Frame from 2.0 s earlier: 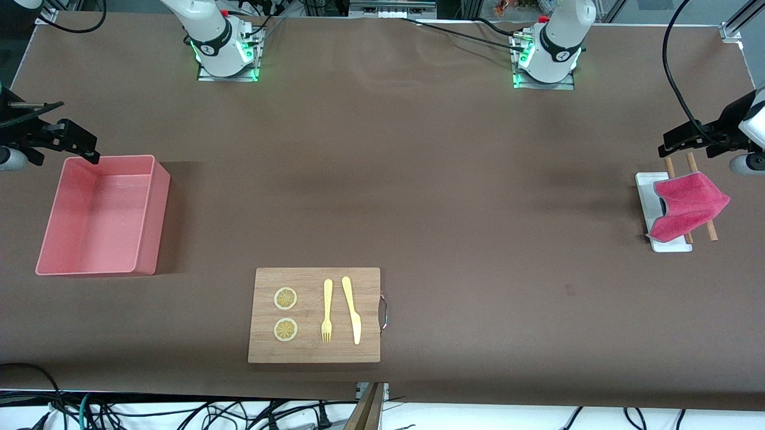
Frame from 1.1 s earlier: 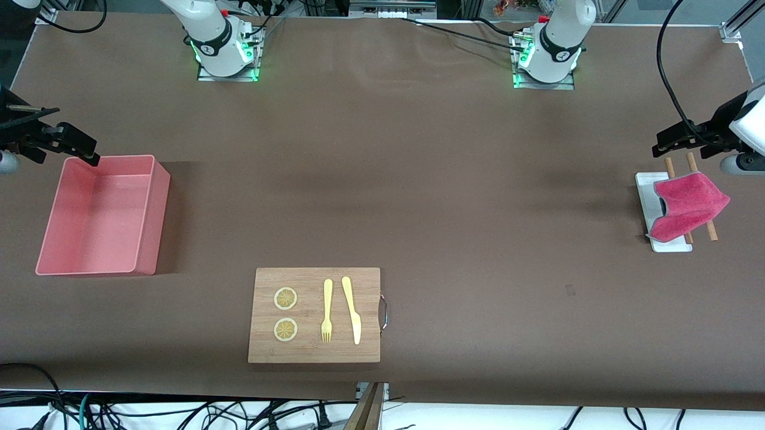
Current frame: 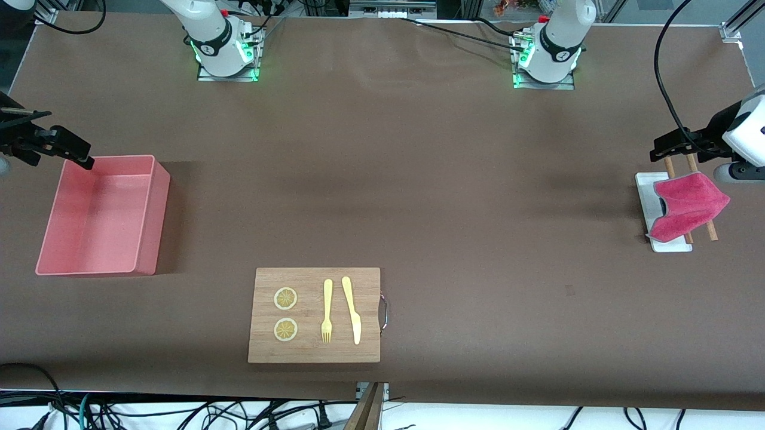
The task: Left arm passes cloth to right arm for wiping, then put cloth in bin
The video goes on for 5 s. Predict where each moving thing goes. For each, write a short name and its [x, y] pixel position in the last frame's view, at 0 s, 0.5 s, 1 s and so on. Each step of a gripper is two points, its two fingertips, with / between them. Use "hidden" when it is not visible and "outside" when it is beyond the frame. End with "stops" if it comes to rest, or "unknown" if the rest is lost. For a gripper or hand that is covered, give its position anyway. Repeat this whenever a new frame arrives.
pink cloth: [687, 204] [687, 204] [687, 204] [687, 204] [687, 204] [687, 204] [687, 204] [686, 205] [687, 211] [662, 221] [603, 228]
robot's left gripper: [653, 157]/[697, 157] [655, 164]/[698, 164] [683, 187]/[722, 197] [691, 196]/[725, 216] [700, 198]/[726, 223] [701, 196]/[725, 221] [704, 200]/[719, 215] [706, 202]/[718, 214] [711, 209]/[712, 210] [717, 217]/[718, 219] [644, 219]/[645, 220]
robot's right gripper: [40, 162]/[90, 166] [37, 164]/[87, 168] [38, 166]/[88, 170] [37, 166]/[87, 170] [37, 168]/[86, 172] [37, 169]/[86, 174] [44, 173]/[93, 177] [65, 178]/[111, 180] [85, 182]/[129, 184] [132, 185]/[171, 193] [210, 207]/[244, 221]

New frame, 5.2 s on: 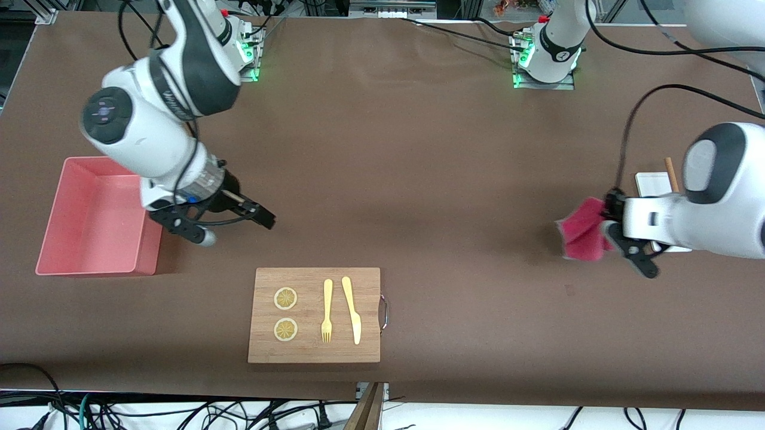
pink cloth: [585, 231] [470, 187] [409, 174] [387, 168] [382, 167] [382, 167] [383, 168] [385, 168] [386, 168] stops
robot's left gripper: [607, 213]/[608, 214] [481, 174]/[482, 175] [411, 157]/[412, 157] [389, 156]/[390, 155] stops
robot's right gripper: [235, 209]/[268, 225] [296, 215]/[321, 238] [320, 213]/[341, 237] [329, 207]/[351, 232] [334, 193]/[355, 220] [346, 182]/[366, 210] [352, 174]/[371, 202] [353, 163]/[374, 191] [361, 158]/[380, 188] [369, 164]/[380, 181] [375, 172]/[375, 173]

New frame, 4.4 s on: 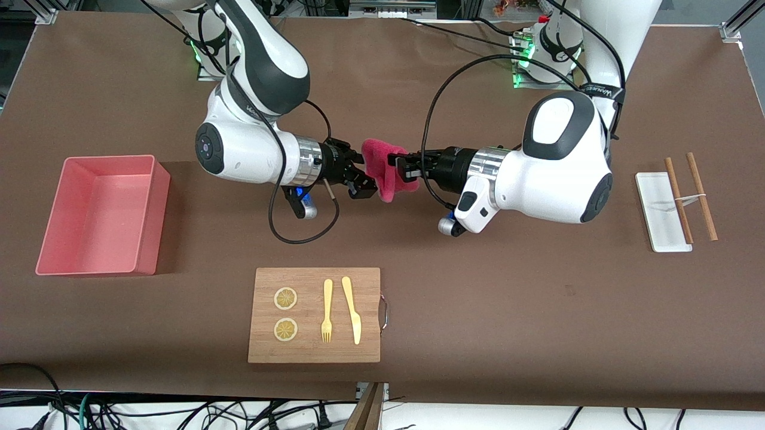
pink cloth: [388, 168] [390, 170] [392, 172] [394, 184] [362, 194] [378, 193] [374, 186] [355, 192] [335, 198] [281, 210] [253, 215]
robot's left gripper: [390, 157]/[391, 157] [390, 158]/[391, 157] [390, 158]/[391, 157] [385, 164]/[404, 156] [390, 172]/[419, 159] [411, 179]/[440, 166] [440, 179]/[474, 167] [473, 194]/[506, 179] [495, 194]/[532, 187] [574, 140]/[620, 139] [608, 125]/[653, 126]
robot's right gripper: [366, 161]/[381, 184] [375, 172]/[376, 173] [375, 173]/[375, 173] [373, 174]/[373, 175] [369, 176]/[370, 176] [372, 173]/[372, 173] [381, 158]/[381, 158] [364, 169]/[364, 170] [307, 204]/[307, 204] [231, 222]/[231, 222] [211, 228]/[211, 228]

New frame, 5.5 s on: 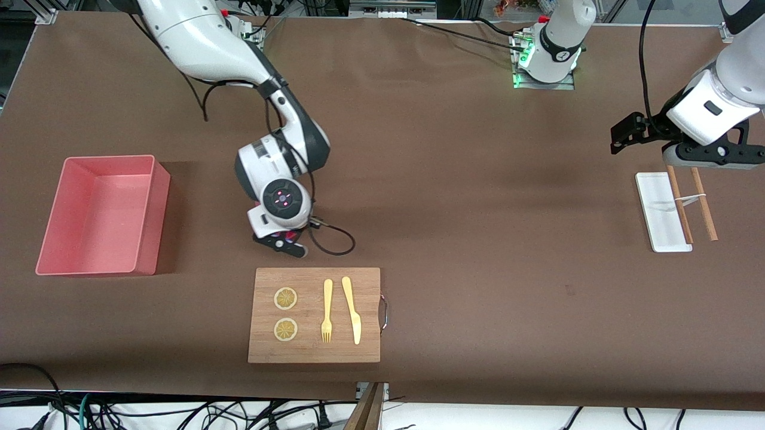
pink cloth: [288, 233] [350, 216] [368, 209] [336, 214] [291, 223] [231, 209] [181, 201] [132, 193] [101, 192] [109, 204] [114, 206]
robot's left gripper: [614, 149]/[661, 152] [611, 160]/[659, 167] [610, 161]/[657, 168] [608, 163]/[655, 170] [599, 166]/[645, 174] [606, 168]/[652, 175] [640, 172]/[687, 176] [629, 181]/[674, 185] [624, 181]/[669, 186] [619, 177]/[664, 182] [620, 176]/[664, 182]
robot's right gripper: [296, 219]/[297, 219] [361, 209]/[361, 210] [367, 213]/[367, 213] [290, 232]/[290, 232] [237, 237]/[237, 237] [206, 191]/[207, 191] [107, 158]/[108, 158] [23, 150]/[24, 150] [50, 172]/[50, 172] [67, 196]/[68, 196] [73, 206]/[78, 206]

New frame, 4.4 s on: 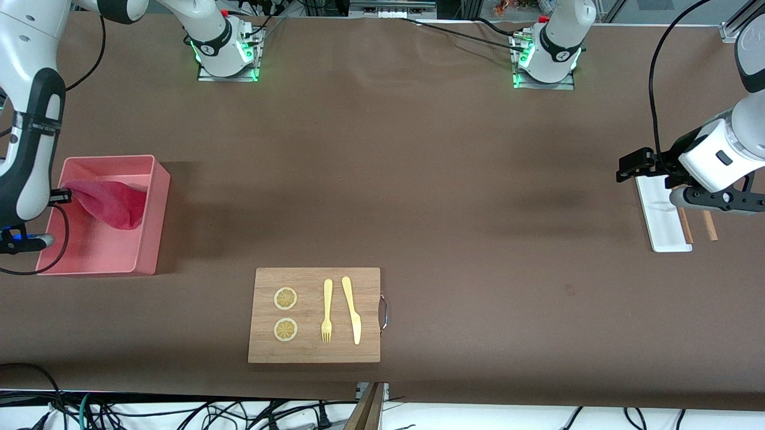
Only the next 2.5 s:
robot's right gripper: [66, 191]/[67, 191] [69, 204]/[70, 203] [67, 211]/[91, 209] [45, 200]/[88, 198] [26, 173]/[74, 168] [16, 163]/[66, 159]

